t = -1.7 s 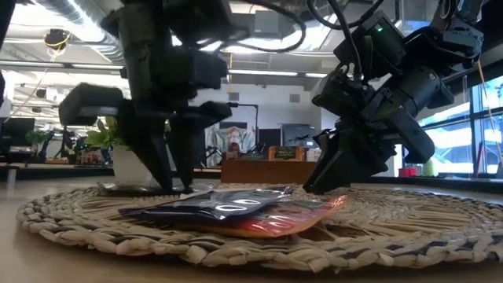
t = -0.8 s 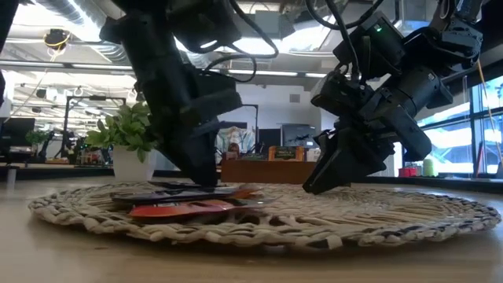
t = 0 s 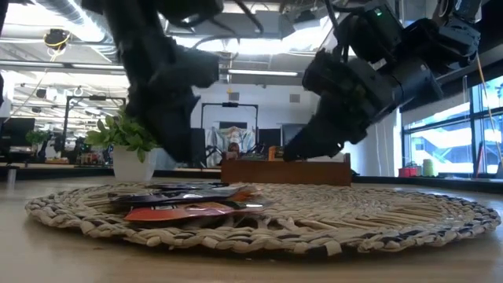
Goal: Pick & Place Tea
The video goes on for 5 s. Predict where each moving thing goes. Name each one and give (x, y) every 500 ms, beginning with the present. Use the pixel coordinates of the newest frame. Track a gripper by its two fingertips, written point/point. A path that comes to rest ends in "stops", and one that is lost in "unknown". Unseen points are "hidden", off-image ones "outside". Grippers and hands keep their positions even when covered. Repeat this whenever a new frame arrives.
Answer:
round woven placemat: (263, 215) (277, 215) (291, 216) (303, 217) (306, 218) stops
dark foil tea packet: (189, 187) (202, 186) (215, 184) (226, 183) (228, 183) (227, 184) (225, 184) (227, 179) (243, 151) (260, 124) (261, 132)
dark berry-print tea packet: (191, 192) (202, 192) (214, 191) (224, 191) stops
dark purple tea packet: (179, 197) (192, 197) (204, 197) (214, 197) (217, 198) (220, 198) (223, 199) stops
red tea packet: (195, 210) (209, 211) (222, 212) (234, 212) (237, 212) (244, 212) (252, 213) (258, 213) stops
white and orange Tazo tea packet: (226, 192) (237, 192) (247, 193) (256, 193) (261, 193) (264, 194) (267, 194) stops
robot's left gripper: (184, 160)/(190, 159) (184, 190)/(186, 191) (207, 190)/(207, 190) (210, 190)/(210, 190) (211, 189)/(212, 189) (211, 189)/(212, 189) (211, 189)/(211, 189) (211, 188)/(211, 188) (215, 148)/(215, 148) (190, 148)/(190, 148) (192, 79)/(192, 79)
robot's right gripper: (286, 153)/(284, 159) (274, 133)/(275, 144) (275, 139)/(277, 151) (274, 142)/(289, 175) (258, 152)/(279, 184) (238, 158)/(260, 189) (244, 170)/(254, 184) (248, 176)/(250, 178) (272, 138)/(273, 138) (280, 97)/(280, 97) (270, 133)/(270, 133)

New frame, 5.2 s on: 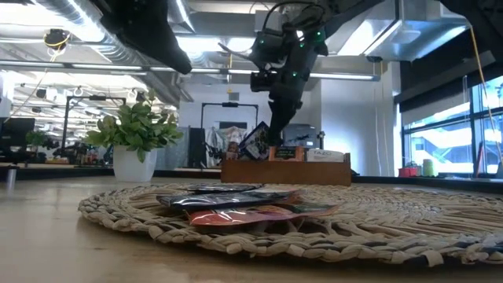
dark foil tea packet: (258, 144) (252, 164) stops
dark berry-print tea packet: (225, 189) (225, 189) (225, 189) (225, 189) (225, 189) (224, 189) (226, 189) (227, 187) (228, 186) (230, 181) (248, 139)
white and orange Tazo tea packet: (269, 194) (269, 194) (269, 194) (269, 194) (269, 194) (270, 193) (273, 192) (277, 192) stops
robot's left gripper: (190, 73)/(190, 72) (190, 71)/(191, 71) (190, 71)/(191, 71) (191, 97)/(191, 97) (199, 159)/(199, 159) (215, 190)/(215, 191) (217, 189)/(217, 189) (223, 186)/(223, 186) (225, 183)/(225, 183) (227, 176)/(227, 176) (194, 98)/(195, 98)
robot's right gripper: (270, 139)/(270, 139) (270, 139)/(270, 139) (267, 112)/(268, 113) (282, 132)/(279, 133) (287, 140)/(284, 144) (282, 133)/(277, 149) (262, 164)/(271, 188) (256, 167)/(267, 191) (256, 169)/(261, 182) (256, 173)/(256, 173) (268, 118)/(268, 118)

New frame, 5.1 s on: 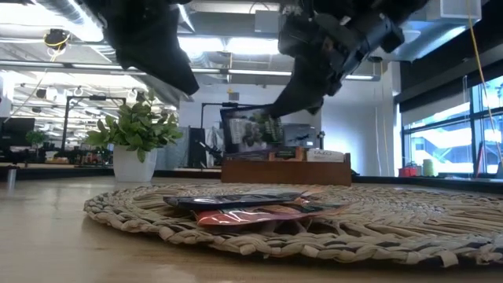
dark berry-print tea packet: (252, 129) (255, 128) (255, 128) (250, 127) (250, 109) (254, 71) (254, 34) (251, 12) hidden hidden (249, 2)
robot's left gripper: (196, 92)/(197, 91) (204, 102)/(215, 97) (233, 109)/(244, 100) (239, 120)/(247, 113) (243, 116)/(244, 116) (245, 104)/(245, 104) (241, 27)/(241, 27) outside outside outside outside
robot's right gripper: (271, 115)/(271, 115) (276, 114)/(276, 115) (273, 113)/(273, 113) (268, 107)/(268, 107) (268, 107)/(267, 108) (295, 83)/(290, 88) (283, 38)/(279, 49) outside/(271, 12) outside outside outside

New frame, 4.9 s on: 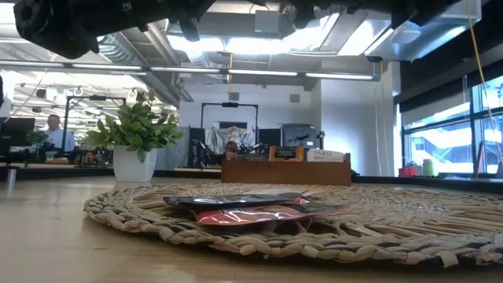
dark berry-print tea packet: (250, 1) (246, 5) (252, 45) (249, 105) (248, 144) (249, 151) (251, 158) (251, 163) stops
robot's left gripper: outside outside (212, 27)/(217, 20) (208, 25)/(212, 17) (208, 27)/(212, 19) (208, 27)/(212, 19) (211, 47)/(213, 38) (202, 46)/(192, 29) (199, 48)/(190, 30) (262, 88)/(261, 86) (262, 156)/(262, 156)
robot's right gripper: outside outside (260, 33)/(260, 33) (254, 118)/(254, 118) (253, 137)/(253, 137) (255, 136)/(259, 138) (238, 111)/(238, 114) (259, 119)/(255, 121) (311, 150)/(301, 152) (311, 146)/(301, 148) (303, 153)/(293, 155)

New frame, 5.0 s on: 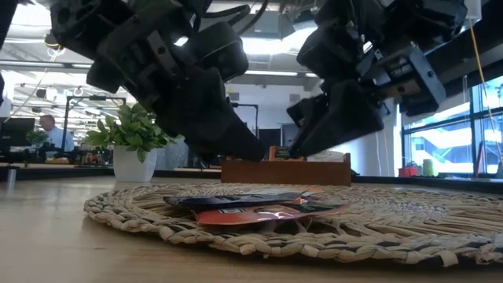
round woven placemat: (312, 220) (312, 220) (313, 225) (314, 230) (297, 233) (280, 235) (263, 237) (263, 237) (263, 237) (300, 233) (292, 234)
dark purple tea packet: (233, 200) (233, 201) (215, 198) (193, 195) (204, 192) (215, 190) (226, 187) (222, 188) (216, 189) (214, 188) (219, 186)
red tea packet: (267, 213) (267, 213) (224, 210) (169, 207) (181, 201) (194, 195) (206, 189) (201, 192) (196, 191) (200, 189) (204, 188)
white and orange Tazo tea packet: (281, 193) (281, 193) (283, 193) (286, 193) (286, 194) (286, 195) (286, 197) (286, 197) (289, 197) (311, 197) (310, 198)
robot's left gripper: (262, 156)/(262, 156) (258, 184)/(258, 184) (258, 197)/(258, 197) (258, 198)/(258, 198) (273, 190)/(273, 190) (283, 154)/(283, 154) (264, 120)/(263, 120) (276, 171)/(276, 171) (264, 206)/(264, 205) (272, 202)/(272, 202) (281, 146)/(281, 145)
robot's right gripper: (303, 153)/(293, 155) (303, 168)/(292, 169) (305, 197)/(295, 196) (334, 213)/(319, 211) (355, 201)/(334, 202) (327, 160)/(310, 162) (319, 161)/(305, 161) (316, 165)/(303, 165) (326, 195)/(312, 194) (335, 184)/(318, 185) (326, 140)/(315, 146)

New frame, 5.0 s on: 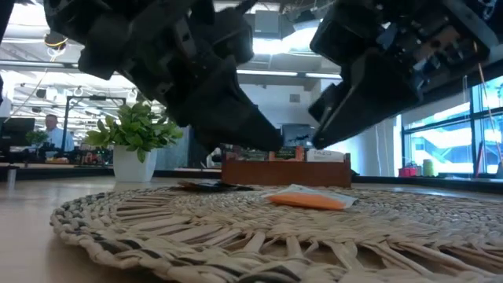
white and orange Tazo tea packet: (310, 198) (310, 198) (310, 198) (314, 192) (318, 187) (320, 181) (319, 151) (323, 117) (327, 129) (325, 145) (321, 151)
robot's left gripper: (281, 146)/(281, 145) (299, 145)/(299, 145) (297, 160)/(297, 160) (288, 197)/(288, 197) (291, 207)/(291, 207) (289, 206)/(289, 206) (268, 114)/(267, 114) (275, 60)/(275, 60) (269, 70)/(269, 70) (265, 77)/(265, 77) (265, 77)/(265, 76)
robot's right gripper: (326, 140)/(315, 146) (344, 155)/(338, 164) (330, 147)/(327, 170) (331, 175)/(332, 193) (336, 163)/(335, 184) (334, 172)/(333, 175) (330, 136)/(330, 136) (331, 98)/(331, 98) (334, 134)/(334, 134) (333, 145)/(333, 145) (327, 141)/(327, 141)

